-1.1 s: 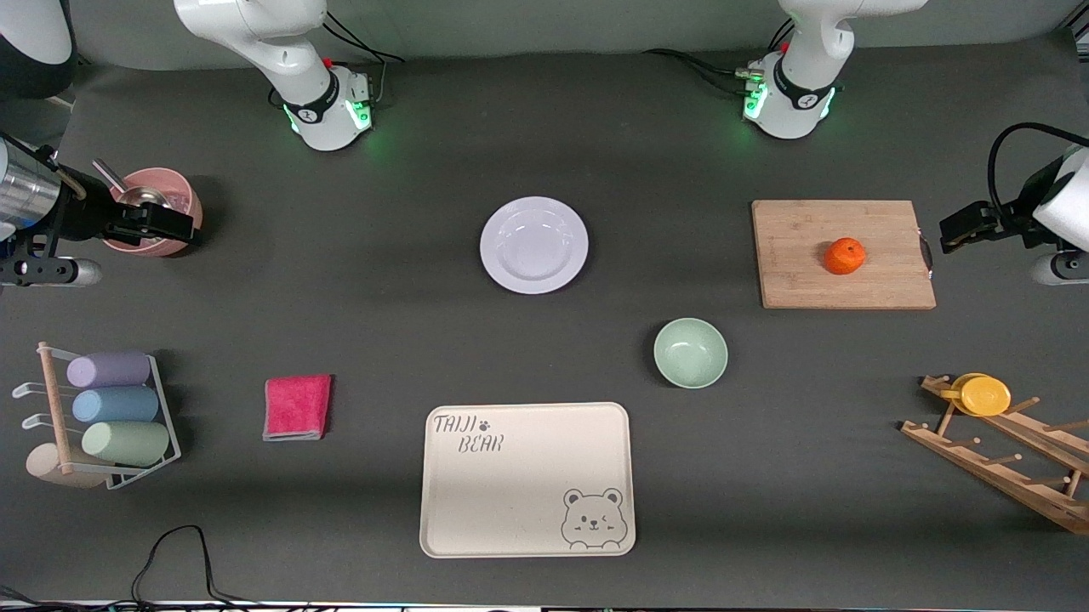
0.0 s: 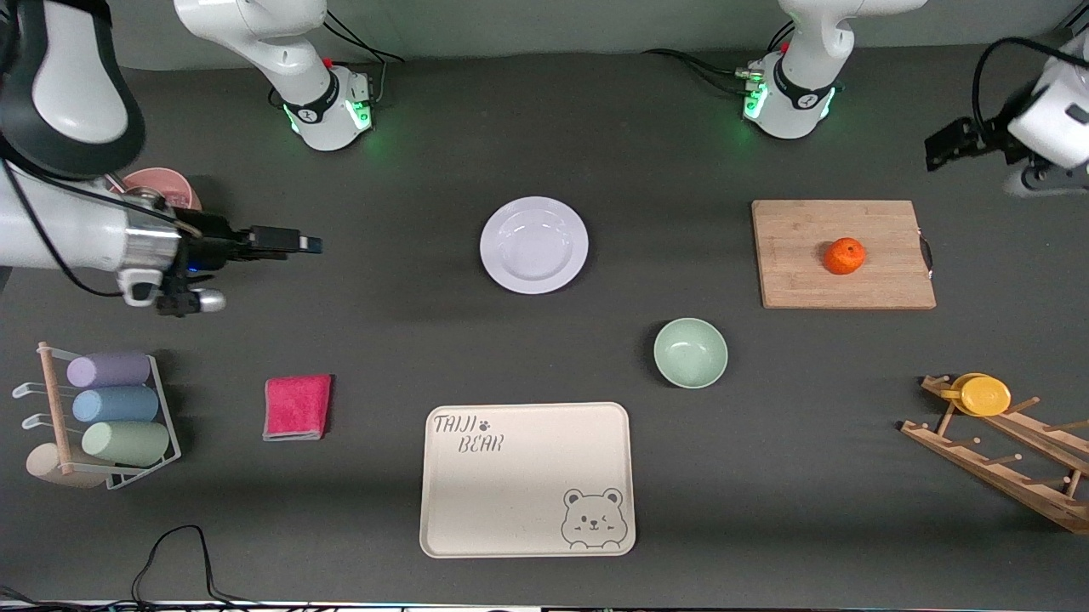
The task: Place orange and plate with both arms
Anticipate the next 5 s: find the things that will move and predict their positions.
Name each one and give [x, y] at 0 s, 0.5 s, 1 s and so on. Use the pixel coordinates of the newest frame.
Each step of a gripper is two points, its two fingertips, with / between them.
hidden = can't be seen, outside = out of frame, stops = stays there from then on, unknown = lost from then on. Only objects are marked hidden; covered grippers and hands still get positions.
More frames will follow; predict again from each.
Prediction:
white round plate: [534, 245] [534, 245] [534, 245] [538, 242] [541, 240] [549, 251] [558, 263] [583, 255] [612, 242] stops
orange fruit: [844, 255] [844, 255] [844, 255] [844, 255] [844, 255] [866, 234] [890, 212] [848, 205] [785, 203] [677, 223] [611, 228]
robot's left gripper: [932, 163]/[1005, 156] [899, 165]/[961, 159] [851, 222]/[901, 217] [835, 262]/[880, 256] [827, 267]/[871, 261] [834, 267]/[864, 263] [867, 234]/[902, 230] [888, 203]/[932, 198] [772, 220]/[812, 211] [666, 244]/[699, 229] [602, 248]/[629, 228]
robot's right gripper: [292, 253]/[323, 247] [396, 273]/[413, 259] [465, 280]/[479, 263] [483, 276]/[491, 264] [504, 264]/[510, 256] [508, 263]/[509, 262] [511, 278]/[512, 277] [564, 261]/[565, 261] [569, 260]/[569, 260] [563, 266]/[564, 265] [563, 268]/[564, 268]

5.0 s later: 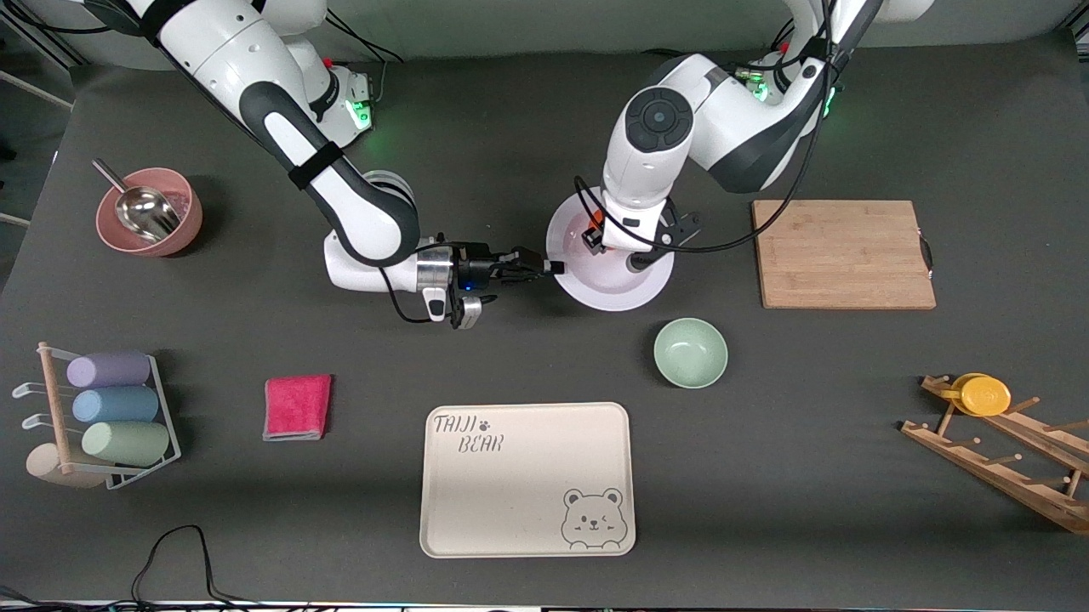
white round plate: [609, 248] [609, 243] [578, 299] [552, 371] [526, 443] [513, 476] stops
orange fruit: [611, 228] [624, 256] [593, 311] [566, 383] [539, 456] [526, 484] [526, 471] [526, 462] stops
robot's left gripper: [602, 248]/[629, 228] [598, 256]/[639, 225] [682, 255]/[733, 228] [841, 251]/[902, 237] [908, 245]/[969, 238] [887, 217]/[950, 213] [919, 211]/[990, 206] [927, 217]/[1000, 213] [924, 213]/[998, 209] [941, 215]/[1015, 209] [941, 209]/[1016, 204]
robot's right gripper: [563, 268]/[564, 268] [564, 265]/[565, 264] [525, 318]/[525, 318] [487, 424]/[488, 424] [463, 480]/[463, 480] [459, 483]/[465, 481] [379, 480]/[408, 464] [183, 407]/[230, 396] [132, 255]/[192, 254] [150, 233]/[209, 234] [150, 235]/[209, 235]

